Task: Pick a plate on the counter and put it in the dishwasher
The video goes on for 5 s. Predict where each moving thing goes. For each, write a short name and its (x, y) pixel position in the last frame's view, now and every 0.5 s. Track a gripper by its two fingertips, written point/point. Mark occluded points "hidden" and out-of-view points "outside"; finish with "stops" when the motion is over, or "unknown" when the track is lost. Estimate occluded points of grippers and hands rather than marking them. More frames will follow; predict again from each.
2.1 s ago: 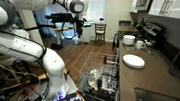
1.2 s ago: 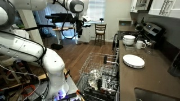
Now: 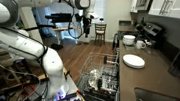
gripper: (86, 38)/(84, 34) (100, 36)/(97, 32) (110, 37)/(107, 34) (110, 41)/(107, 38) (110, 42)/(106, 38) (112, 46)/(109, 42) (117, 53)/(113, 51) (122, 49)/(118, 50) (123, 50)/(119, 51) (124, 51)/(120, 52) (126, 49)/(121, 52)

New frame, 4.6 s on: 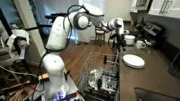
gripper: (124, 51)/(120, 52) (126, 49)/(122, 51) (126, 50)/(121, 53) (127, 52)/(122, 55) (127, 52)/(122, 55) (128, 52)/(123, 55) (128, 52)/(124, 56) (129, 52)/(124, 55) (130, 52)/(125, 55) stops

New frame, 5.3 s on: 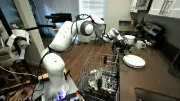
white plate: (135, 61) (135, 61) (135, 61) (135, 61) (135, 61) (135, 61) (136, 61) (136, 61) (137, 61) (137, 62) (138, 62)

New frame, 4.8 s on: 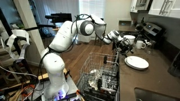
white plate: (138, 62) (139, 63) (140, 63) (140, 64) (140, 64) (140, 64) (140, 64) (141, 64) (141, 64) (142, 64) (143, 65)
stack of white plates: (136, 63) (137, 64) (138, 64) (139, 65) (139, 65) (139, 65) (139, 65) (139, 65) (140, 65) (140, 65) (141, 66)
gripper: (133, 54)/(128, 57) (134, 54)/(129, 58) (133, 56)/(131, 58) (135, 54)/(130, 58) (135, 53)/(129, 58) (135, 54)/(129, 58) (135, 54)/(129, 58) (136, 55)/(130, 59) (136, 55)/(131, 59) (136, 57)/(132, 60) (136, 58)/(133, 60)

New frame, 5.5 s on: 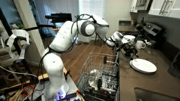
white plate: (144, 65) (145, 66) (145, 66) (145, 66) (145, 66) (145, 66) (145, 66) (146, 66) (147, 67) stops
stack of white plates: (142, 66) (143, 67) (143, 67) (143, 67) (143, 67) (143, 67) (143, 66) (144, 67) (145, 68) stops
gripper: (138, 57)/(133, 60) (136, 60)/(134, 61) (139, 58)/(134, 60) (139, 59)/(135, 61) (141, 58)/(135, 60) (141, 58)/(135, 60) (141, 58)/(135, 60) (141, 58)/(135, 60) (139, 60)/(136, 61) (137, 62)/(137, 62) (137, 62)/(137, 62)

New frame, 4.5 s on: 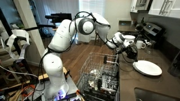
white plate: (148, 68) (148, 68) (146, 67) (146, 66) stops
gripper: (137, 62)/(137, 62) (137, 62)/(137, 62) (136, 60)/(136, 60) (135, 60)/(135, 60) (135, 60)/(134, 60) (135, 59)/(134, 60) (137, 58)/(132, 60) (137, 57)/(131, 60) (137, 59)/(132, 61) (137, 60)/(134, 61) (139, 57)/(134, 60)

